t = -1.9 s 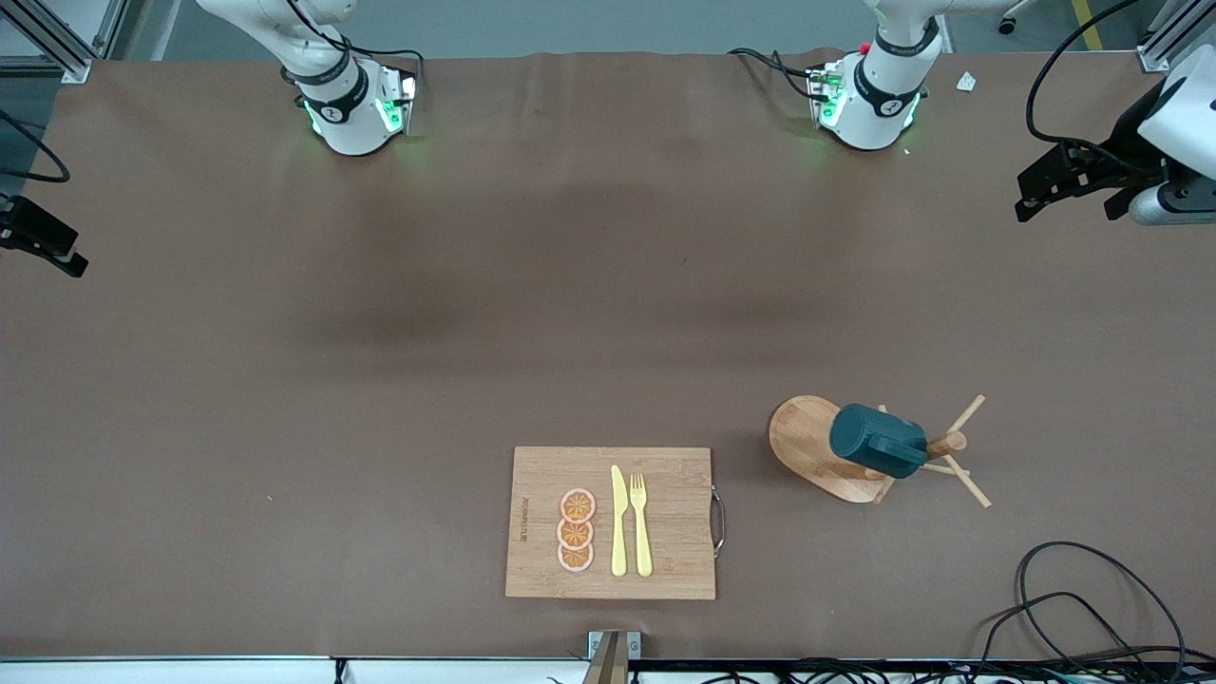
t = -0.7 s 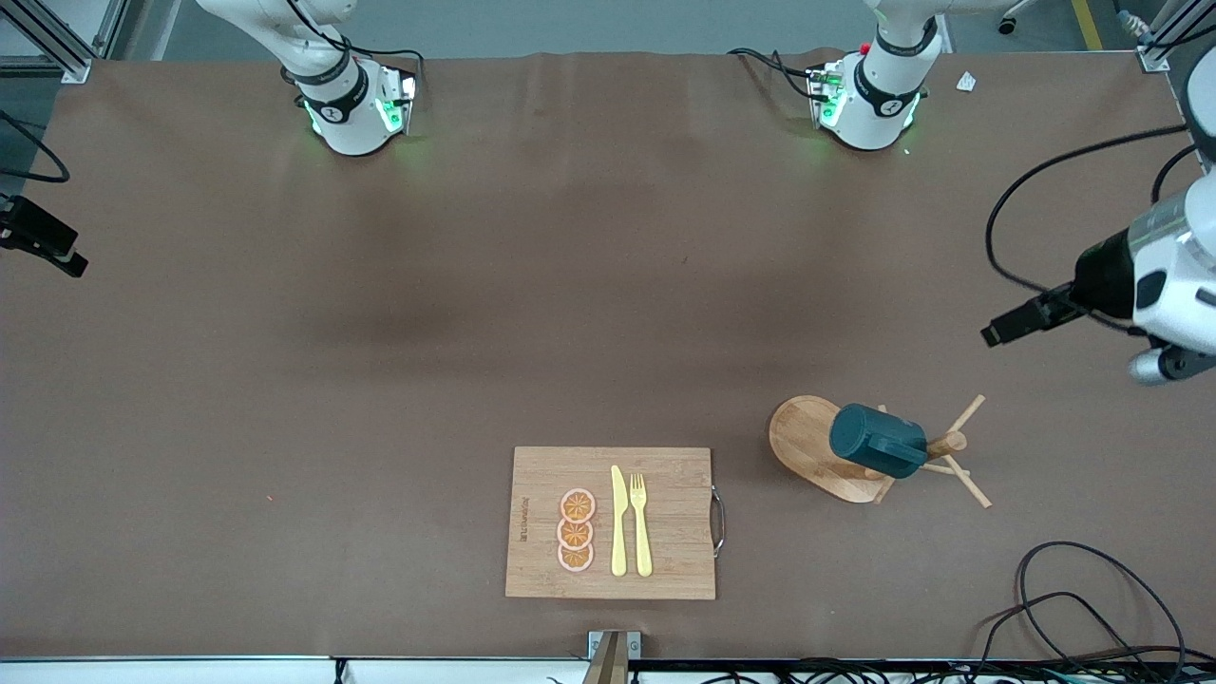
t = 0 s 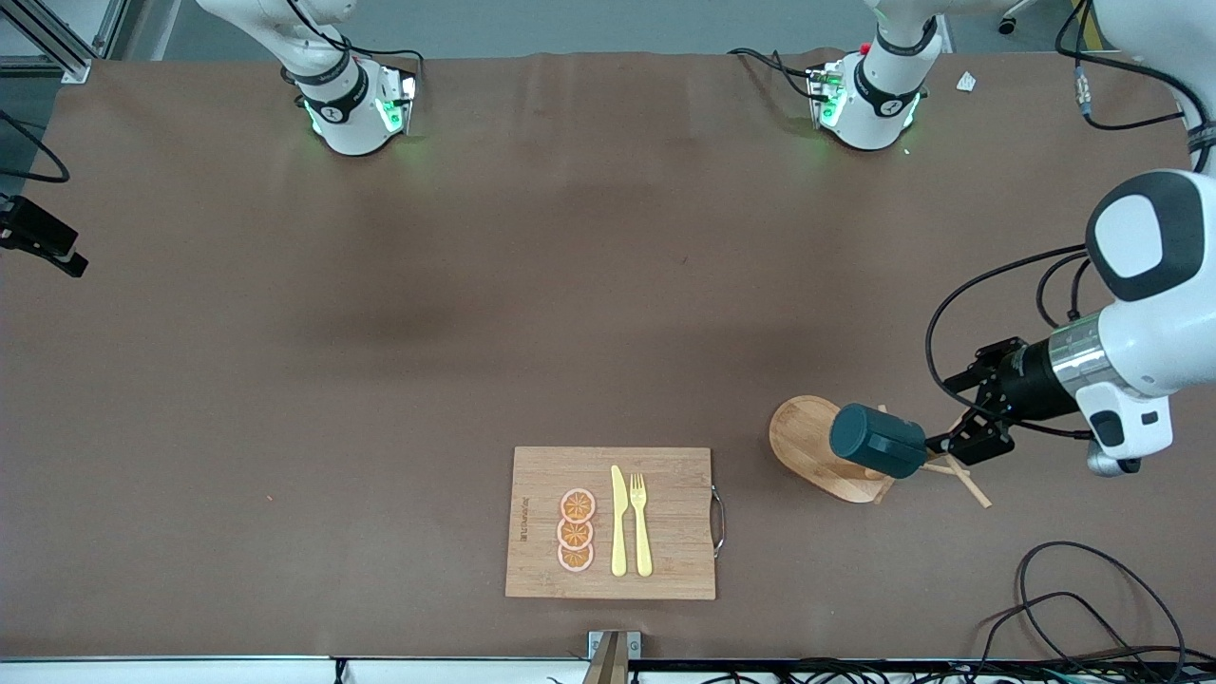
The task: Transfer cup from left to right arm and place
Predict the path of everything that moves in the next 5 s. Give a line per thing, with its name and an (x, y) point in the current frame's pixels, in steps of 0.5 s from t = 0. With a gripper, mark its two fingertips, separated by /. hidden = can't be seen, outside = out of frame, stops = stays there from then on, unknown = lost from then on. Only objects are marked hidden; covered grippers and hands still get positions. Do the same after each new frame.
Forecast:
dark teal cup: (878, 441) (878, 441) (878, 441) (875, 447) (874, 450) (871, 452) (812, 429) (709, 385) (668, 375) (641, 371) (614, 367)
robot's left gripper: (931, 447)/(946, 391) (902, 484)/(899, 420) (892, 485)/(890, 423) (885, 485)/(883, 423) (878, 483)/(878, 426) (876, 482)/(874, 429) (822, 464)/(824, 410) (693, 401)/(716, 357) (642, 383)/(673, 349) (614, 375)/(649, 347) (583, 369)/(623, 352)
robot's right gripper: outside/(80, 270) outside/(80, 270) outside/(80, 270) outside/(80, 270) outside/(80, 270) outside/(78, 270) outside/(78, 270) outside/(78, 270) outside/(77, 272) (17, 282)/(95, 288) (63, 307)/(134, 309)

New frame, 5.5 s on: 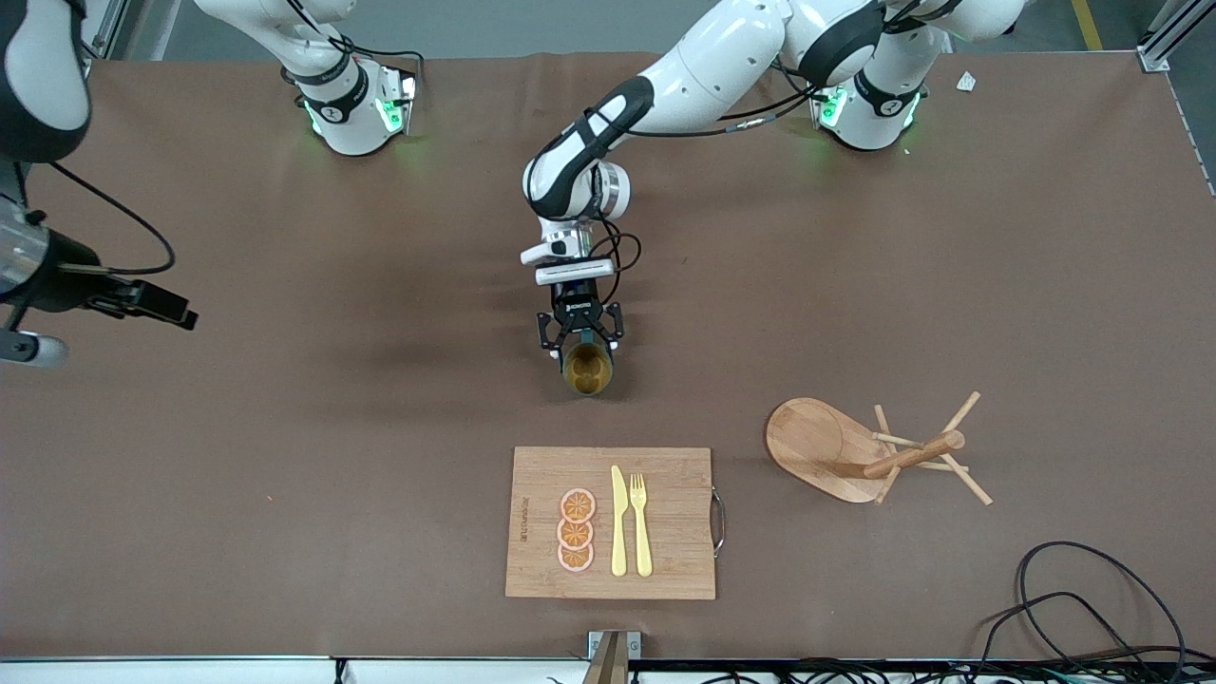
robot's left gripper: (566, 371)/(609, 365) (560, 353)/(608, 347) (541, 259)/(585, 243) (543, 200)/(583, 172) (630, 240)/(674, 197) (801, 343)/(847, 292) (920, 358)/(977, 315) (1021, 285)/(1103, 265) (1062, 235)/(1149, 227) (1062, 217)/(1148, 209) (1050, 203)/(1135, 196)
robot's right gripper: (126, 311)/(190, 321) (210, 305)/(267, 326) (253, 307)/(308, 330) (284, 315)/(339, 338) (342, 315)/(395, 341) (445, 319)/(493, 350) (580, 338)/(619, 373) (585, 363)/(621, 395) (596, 377)/(609, 387) (591, 373)/(593, 374) (479, 400)/(482, 401)

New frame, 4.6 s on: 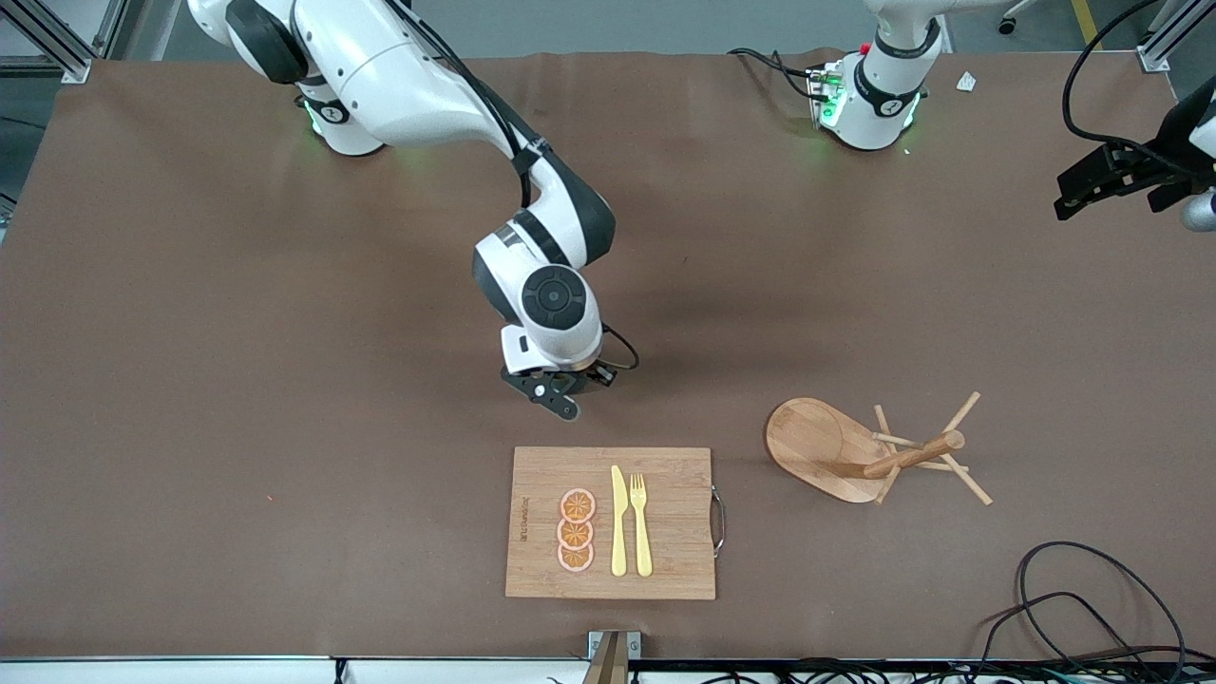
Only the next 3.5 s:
robot's left gripper: (1061, 213)/(1147, 205) (1047, 203)/(1132, 197) (1030, 205)/(1116, 201) (1032, 212)/(1119, 211) (1031, 221)/(1116, 220) (1040, 221)/(1127, 219) stops
robot's right gripper: (579, 369)/(581, 371) (436, 408)/(439, 409) (274, 428)/(277, 428) (271, 424)/(277, 423) (229, 437)/(276, 427) (136, 392)/(204, 387) (64, 301)/(139, 307) (52, 274)/(134, 272)

